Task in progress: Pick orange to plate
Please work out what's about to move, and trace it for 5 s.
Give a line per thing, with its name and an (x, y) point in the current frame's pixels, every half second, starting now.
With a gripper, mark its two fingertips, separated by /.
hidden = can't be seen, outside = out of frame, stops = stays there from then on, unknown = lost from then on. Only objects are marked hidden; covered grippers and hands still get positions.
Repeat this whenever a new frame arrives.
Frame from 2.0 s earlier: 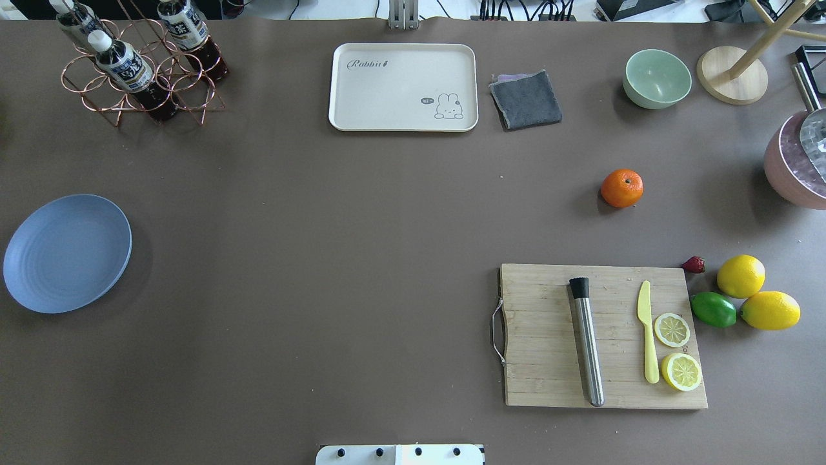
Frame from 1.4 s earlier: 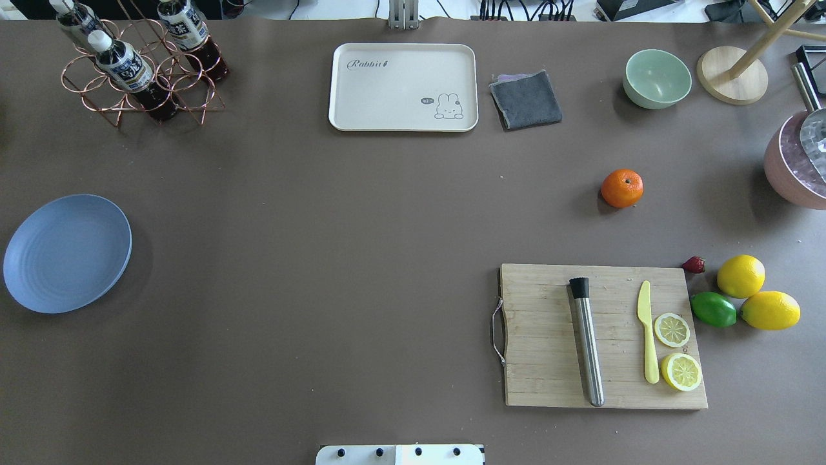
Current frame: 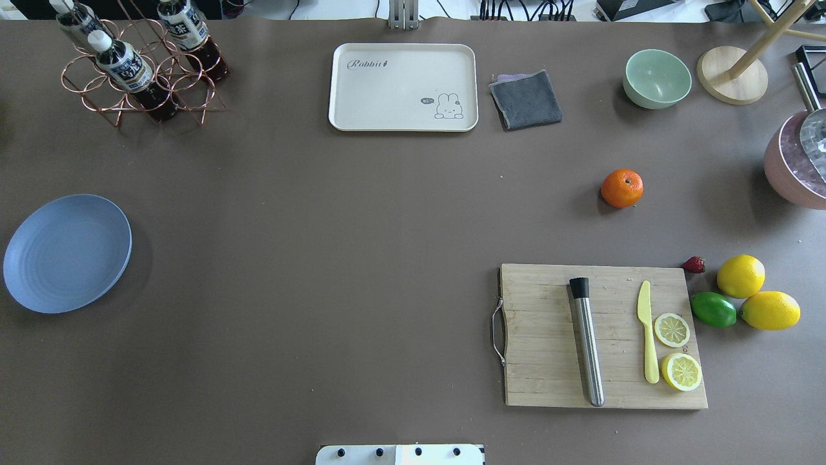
robot's left gripper: outside outside outside outside outside outside outside outside outside/(14, 225) outside/(33, 239) (7, 240)/(37, 245)

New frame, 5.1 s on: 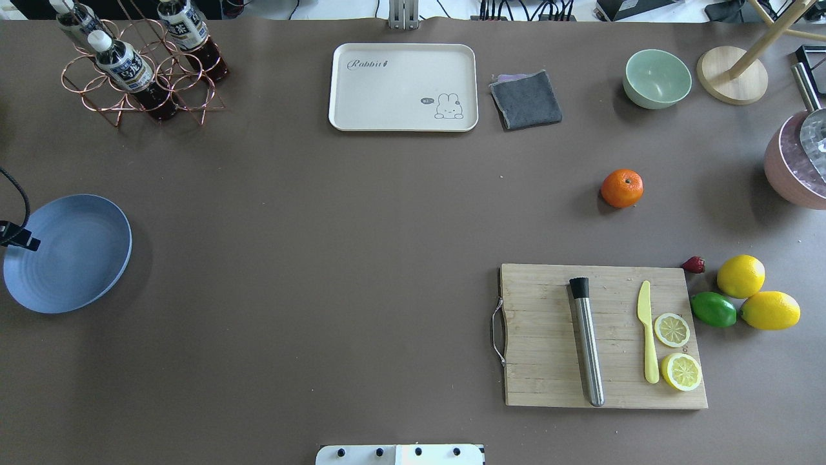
blue plate: (67, 253) (70, 254) (93, 247) (197, 238) (332, 255) (390, 273) (400, 275) stops
orange: (622, 189) (622, 189) (622, 189) (622, 189) (622, 189) (622, 189) (623, 188) (625, 188) (626, 188) (571, 187) (461, 232)
robot's left gripper: (9, 241)/(37, 245) (15, 245)/(36, 249) (41, 241)/(44, 241) (111, 233)/(113, 233) (279, 264)/(281, 263) (338, 284)/(340, 284) (341, 285)/(344, 285) (343, 285)/(345, 284) (336, 285)/(350, 282) (298, 275)/(343, 262) (238, 248)/(283, 238)
robot's right gripper: outside outside outside (774, 178)/(812, 169) (686, 178)/(725, 170) (624, 179)/(665, 170) (599, 187)/(640, 176) (603, 191)/(644, 178) (605, 192)/(639, 181) (553, 182)/(587, 177) (438, 229)/(477, 229)

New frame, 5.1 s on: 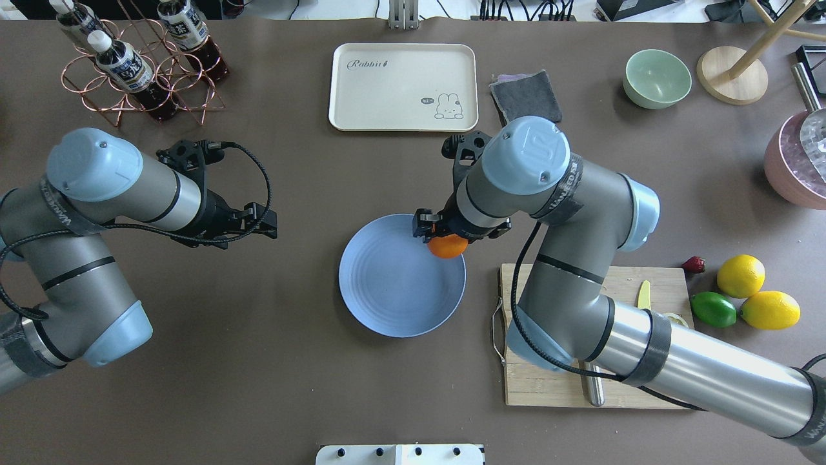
orange: (447, 240) (416, 279) (406, 284) stops
robot's left gripper: (231, 244)/(276, 235) (210, 232)/(255, 225) (213, 232)/(258, 226) (214, 234)/(259, 228) (195, 233)/(240, 225) (117, 214)/(162, 209) outside/(17, 193) outside outside outside outside
robot's right gripper: (428, 236)/(468, 236) (391, 282)/(431, 282) (383, 287)/(422, 287) (377, 285)/(419, 284) (400, 262)/(451, 263) (531, 211)/(584, 209) (683, 185)/(733, 176) outside outside outside outside

